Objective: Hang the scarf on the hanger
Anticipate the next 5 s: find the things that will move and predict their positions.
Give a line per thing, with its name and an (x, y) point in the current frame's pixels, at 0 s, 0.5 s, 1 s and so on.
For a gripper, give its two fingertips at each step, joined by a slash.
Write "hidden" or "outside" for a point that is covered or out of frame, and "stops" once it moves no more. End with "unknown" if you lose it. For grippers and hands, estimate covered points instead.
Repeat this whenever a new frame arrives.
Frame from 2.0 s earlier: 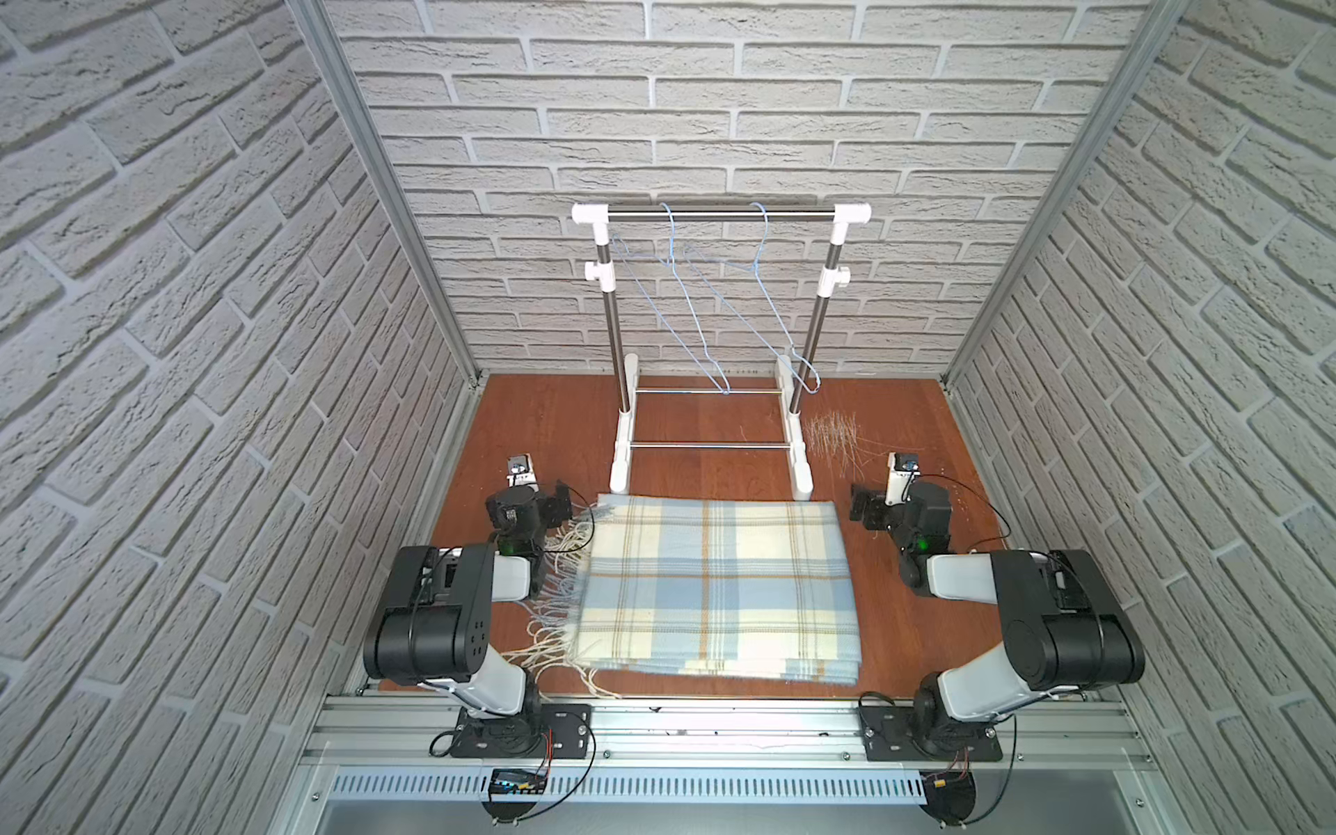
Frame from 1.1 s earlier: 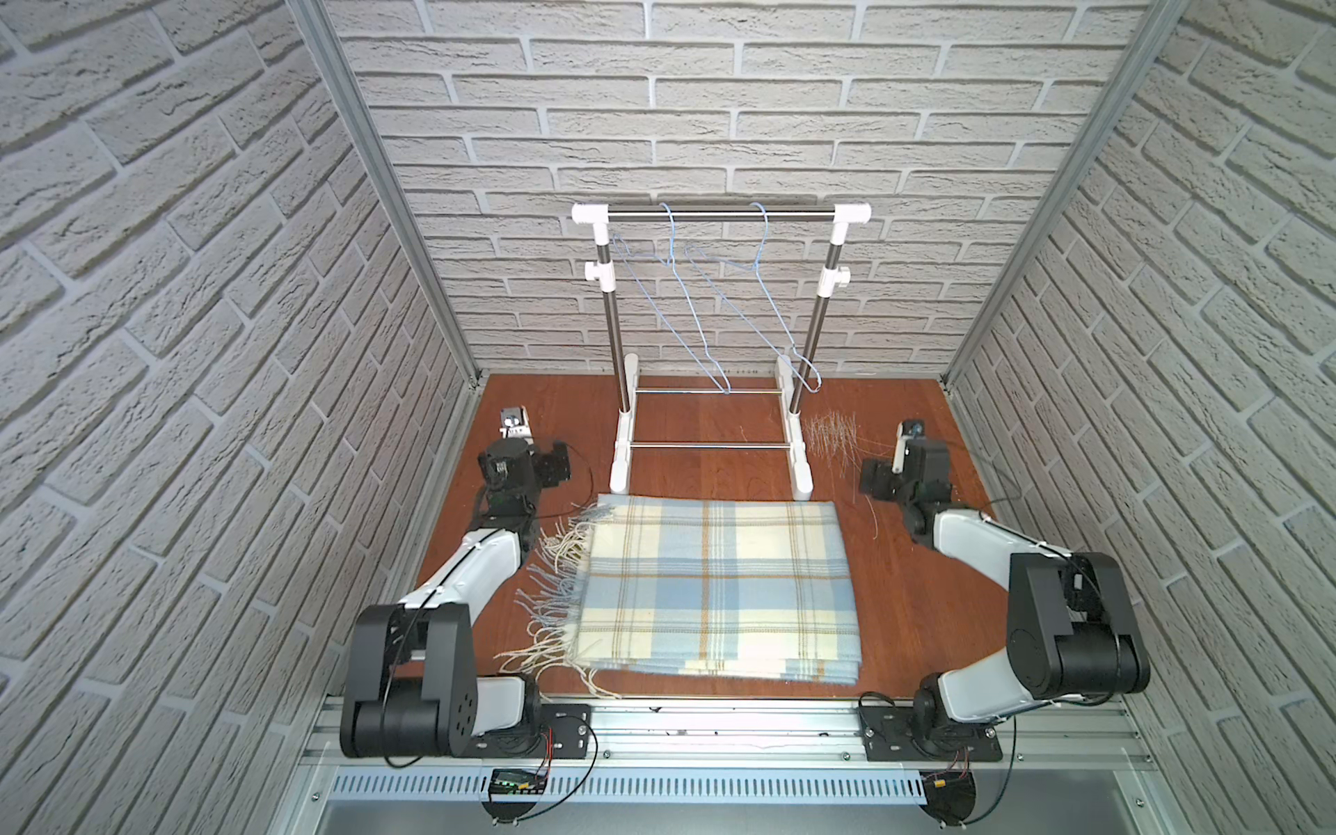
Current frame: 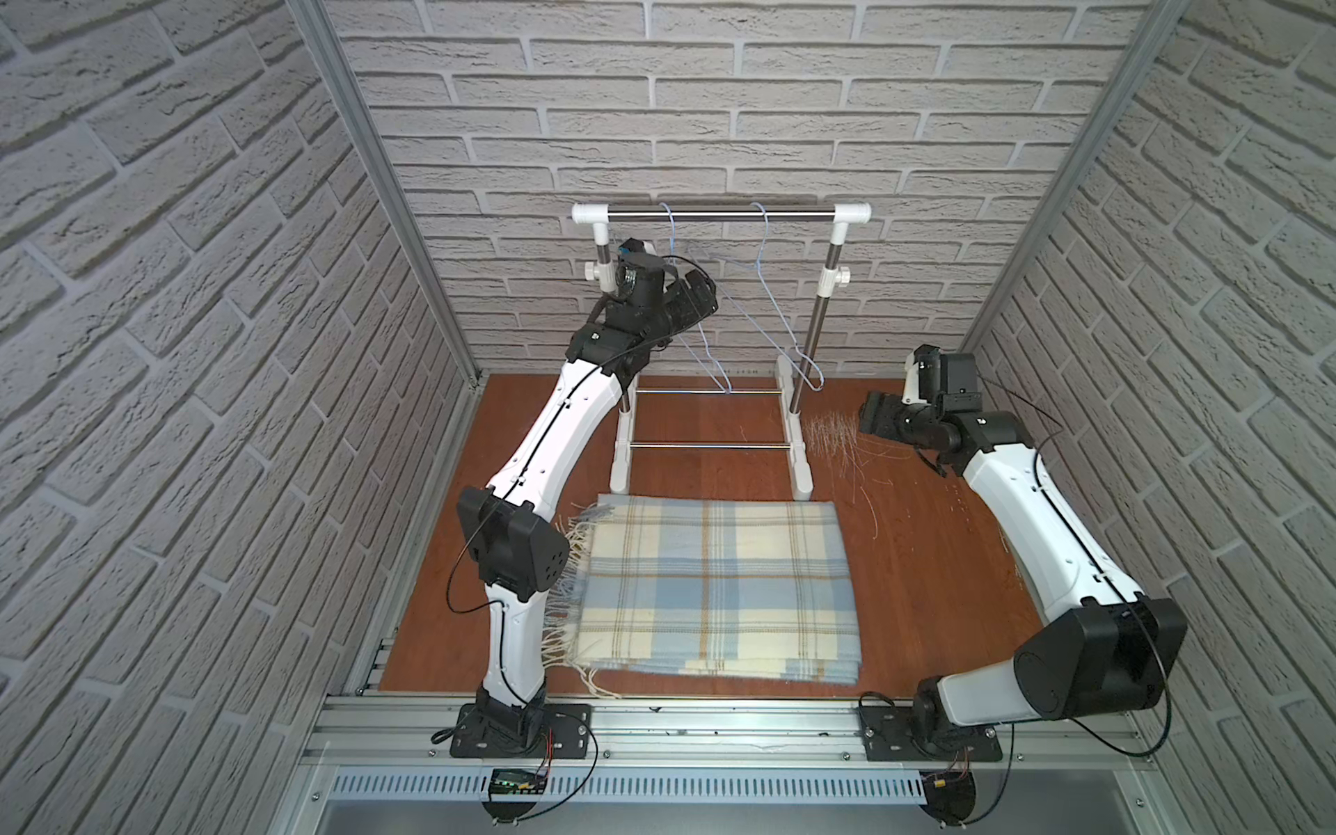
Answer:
light blue wire hanger: (678, 307) (670, 307) (678, 303) (699, 301) (682, 366) (701, 466) (703, 528) (694, 555) (684, 579) (677, 583) (692, 574)
blue and cream plaid scarf: (706, 589) (706, 589) (706, 589) (706, 589) (706, 589) (706, 589) (706, 589) (705, 589) (690, 586) (658, 584) (658, 584)
robot's left gripper: (671, 302)/(709, 279) (687, 302)/(687, 302) (697, 292)/(698, 292) (713, 303)/(714, 303) (697, 378)/(698, 378) (717, 476)/(719, 476) (718, 546)/(720, 546) (716, 563)/(717, 563) (696, 587)/(697, 587) (691, 587)/(692, 587) (715, 576)/(716, 576)
robot's right gripper: (861, 409)/(907, 420) (858, 413)/(902, 423) (852, 411)/(895, 420) (853, 411)/(897, 420) (844, 465)/(886, 476) (835, 545)/(872, 558) (830, 568)/(844, 572) (838, 574)/(840, 574) (773, 543)/(774, 543) (660, 555)/(661, 555) (700, 524)/(729, 522)

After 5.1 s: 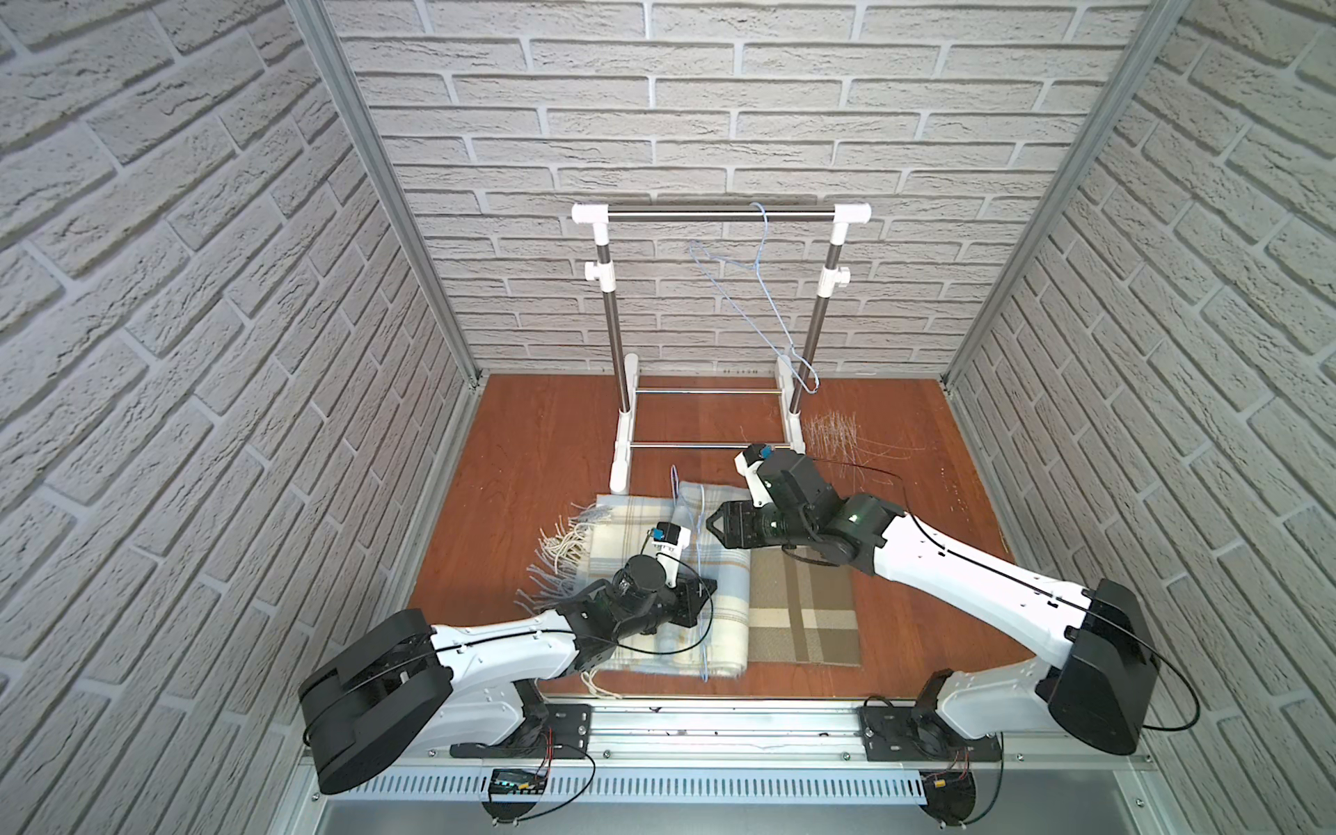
light blue wire hanger: (695, 572) (689, 574) (682, 576) (681, 577) (694, 581) (708, 585) (716, 585) (718, 579) (718, 582) (727, 587) (739, 589)
robot's left gripper: (719, 576)/(720, 576) (724, 577)/(725, 577) (714, 576)/(715, 577) (666, 563)/(687, 566) (637, 579)/(665, 569) (659, 556)/(687, 550) (680, 552)/(684, 551) (655, 542)/(656, 542) (604, 573)/(605, 572) (600, 542)/(601, 541) (592, 567)/(594, 566)
robot's right gripper: (707, 525)/(737, 522) (692, 546)/(719, 539) (678, 536)/(680, 535) (688, 532)/(691, 532) (705, 535)/(708, 534) (712, 540)/(715, 539) (714, 542)/(717, 542) (723, 533)/(726, 532) (725, 551)/(728, 551) (732, 554)/(735, 554) (752, 556)/(755, 556)

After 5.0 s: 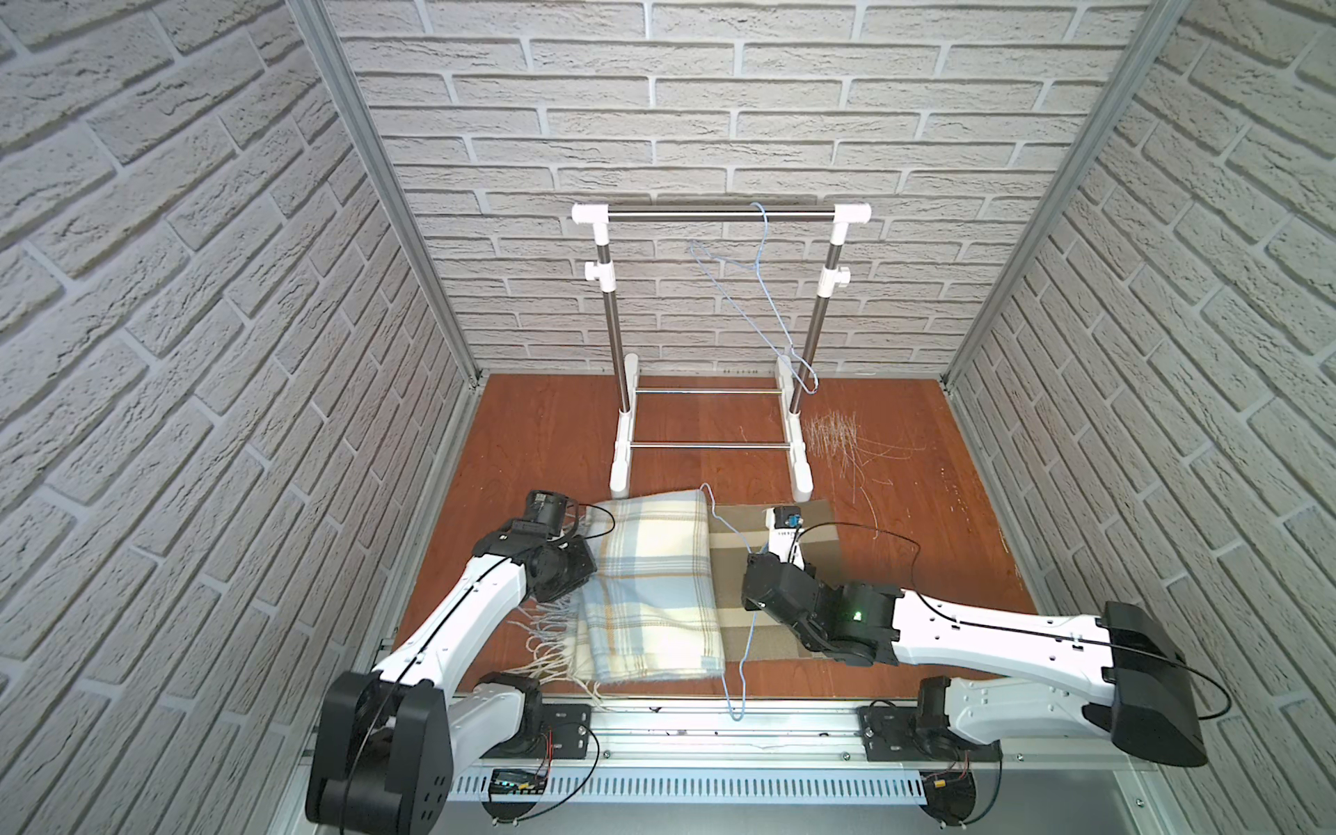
light blue wire hanger: (739, 591) (737, 568) (726, 545) (730, 533) (724, 512) (729, 494) (729, 471) (720, 457) (711, 452) (698, 440) (685, 402)
blue and cream plaid scarf: (637, 589) (654, 571) (668, 555) (682, 543) (688, 522) (697, 513) (708, 503) (702, 494) (695, 489) (685, 480) (681, 469)
robot's left gripper: (590, 565)/(591, 564) (597, 555)/(598, 554) (621, 550)/(622, 549) (643, 541)/(644, 541) (645, 561)/(674, 553) (626, 520)/(655, 512) (698, 487)/(730, 491) (723, 491)/(758, 498) (722, 459)/(750, 460) (728, 454)/(731, 454) (699, 425)/(702, 425)
robot's right gripper: (750, 557)/(753, 557) (733, 523)/(736, 522) (717, 490)/(720, 489) (720, 480)/(724, 479) (701, 461)/(705, 459) (715, 433)/(719, 431) (715, 413)/(719, 412) (710, 400)/(714, 399) (704, 402)/(708, 401) (697, 396)/(701, 395) (680, 390)/(730, 376)

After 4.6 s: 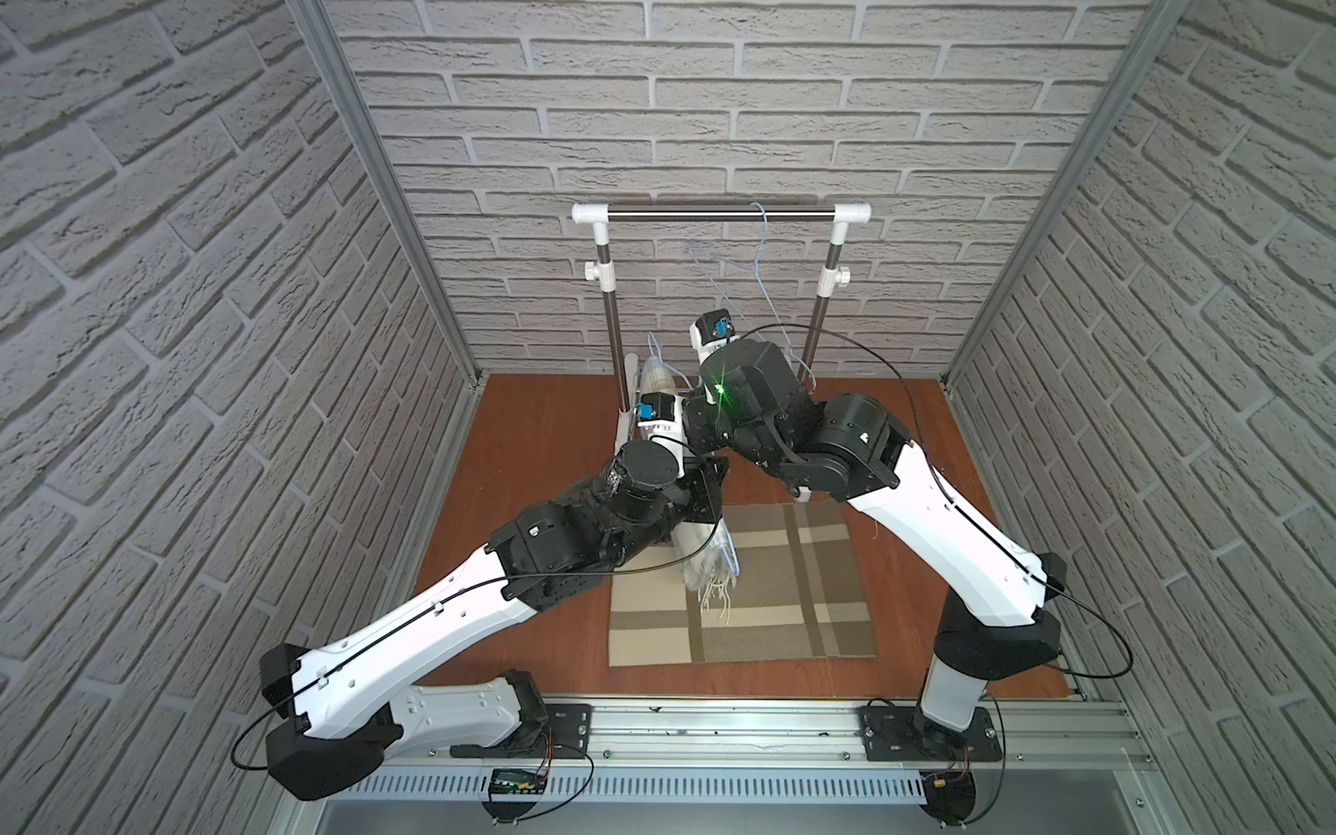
light blue wire hanger: (695, 440) (682, 392) (671, 348) (662, 307) (648, 309) stops
light blue wire hanger: (770, 307) (770, 307) (770, 307) (770, 307) (770, 307) (769, 305) (764, 301) (789, 287) (795, 342) (781, 409) (764, 466)
blue and cream plaid scarf: (685, 480) (680, 466) (675, 432) (668, 380) (656, 380) stops
robot's left gripper: (726, 452)/(728, 452) (697, 415)/(699, 415) (679, 349)/(681, 349) (671, 307)/(673, 307) (653, 313)/(675, 306) (635, 310)/(666, 302) (642, 327)/(671, 318) (671, 328)/(701, 321) (674, 370)/(703, 362) (707, 426)/(734, 419) (737, 459)/(762, 454)
robot's right gripper: (696, 394)/(699, 393) (686, 386)/(738, 371) (809, 372)/(865, 366) (814, 387)/(865, 386) (791, 355)/(837, 356) (768, 319)/(805, 318) (767, 327)/(769, 327) (788, 325)/(790, 325) (806, 371)/(809, 371) (785, 479)/(788, 479) (773, 503)/(775, 502)

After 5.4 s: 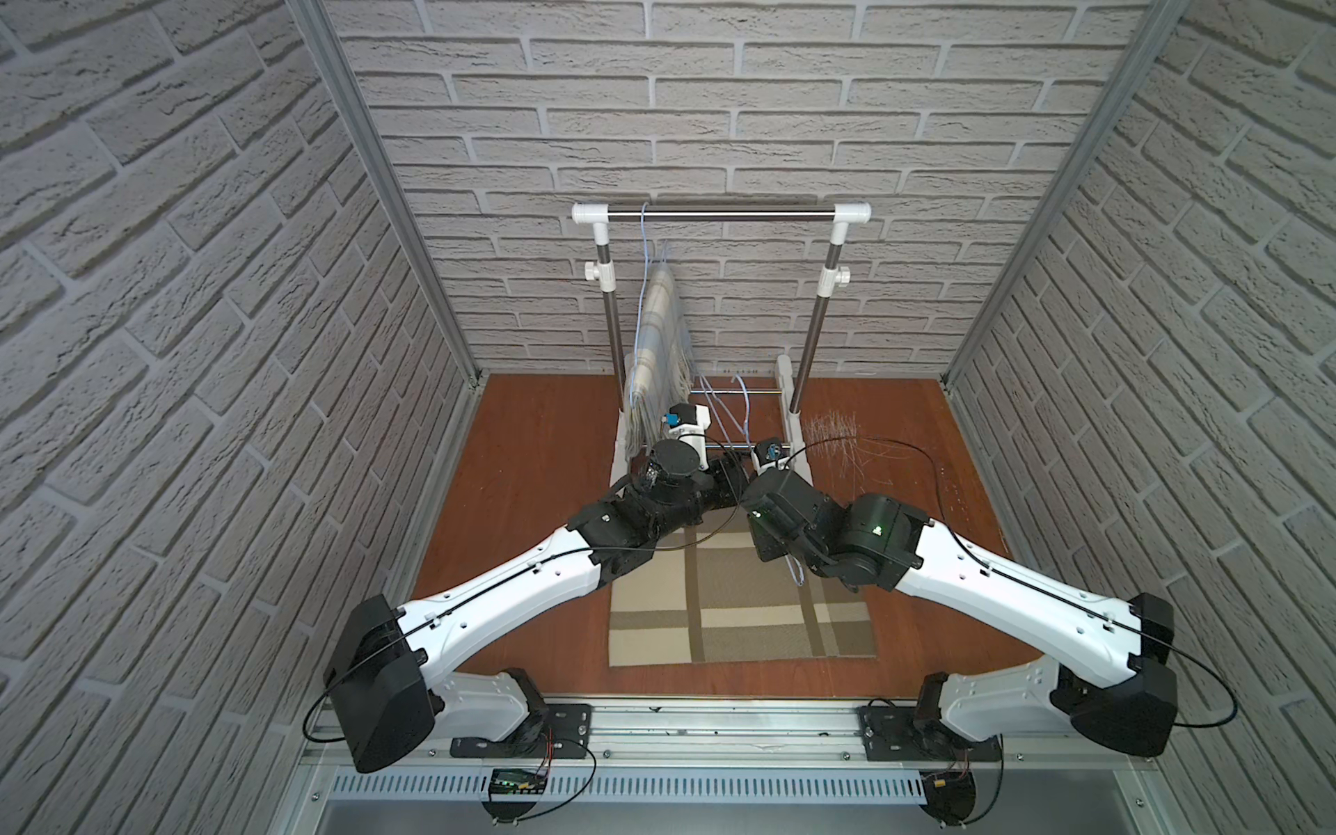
light blue wire hanger: (754, 470) (756, 478) (739, 542) (732, 560) (727, 578) (722, 578) (716, 576) (718, 572) (728, 564) (737, 559) (738, 558)
brown plaid scarf: (739, 584) (739, 584) (739, 584) (739, 584) (739, 584) (715, 584) (687, 582) stops
robot's left gripper: (743, 455)/(765, 449) (760, 452)/(761, 452) (743, 526)/(745, 526) (733, 541)/(735, 541) (714, 560)/(716, 559) (706, 559)/(708, 558) (707, 556)/(709, 555) (712, 550)/(714, 550) (732, 541)/(734, 540) (744, 535)/(746, 535) (746, 535)/(748, 534)
robot's right gripper: (765, 510)/(767, 509) (768, 519)/(771, 518) (759, 542)/(814, 523) (823, 554)/(879, 555) (823, 582)/(871, 591) (800, 575)/(804, 575) (703, 570)/(727, 568) (738, 559)/(743, 559) (739, 581)/(749, 581) (756, 584)/(775, 580) (734, 580)/(750, 575)

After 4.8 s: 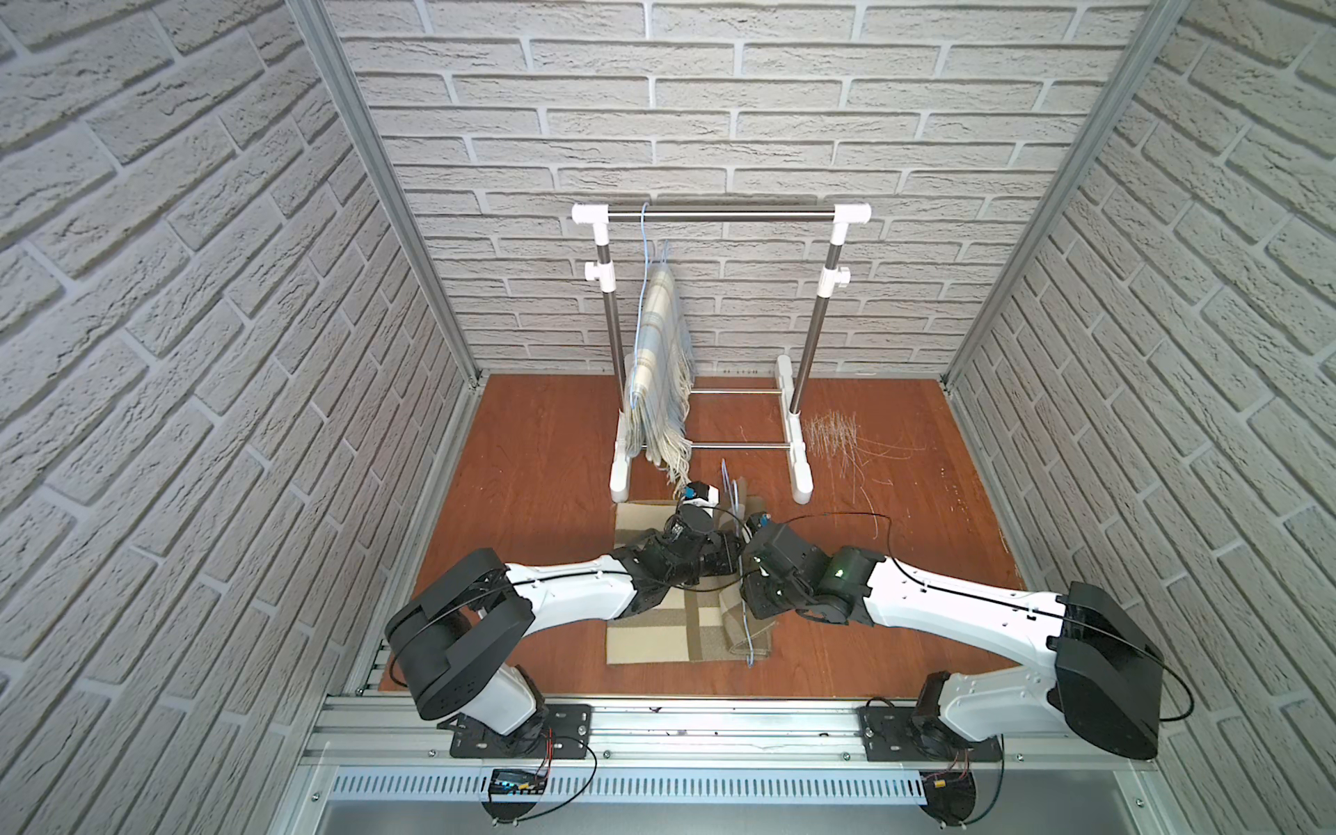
robot's left gripper: (745, 535)/(747, 535) (743, 535)/(745, 534) (716, 532)/(739, 531) (696, 554)/(721, 552) (711, 542)/(739, 540) (722, 529)/(724, 529) (653, 552)/(656, 551) (626, 570)/(646, 563) (605, 559)/(633, 546) (626, 531)/(628, 530) (600, 529)/(628, 521)
robot's right gripper: (742, 591)/(760, 585) (735, 575)/(740, 573) (733, 570)/(735, 570) (742, 569)/(744, 569) (746, 572)/(748, 571) (757, 577)/(759, 577) (753, 576)/(755, 576) (757, 573)/(759, 573) (755, 572)/(758, 572) (760, 574)/(763, 574) (764, 580)/(766, 579)

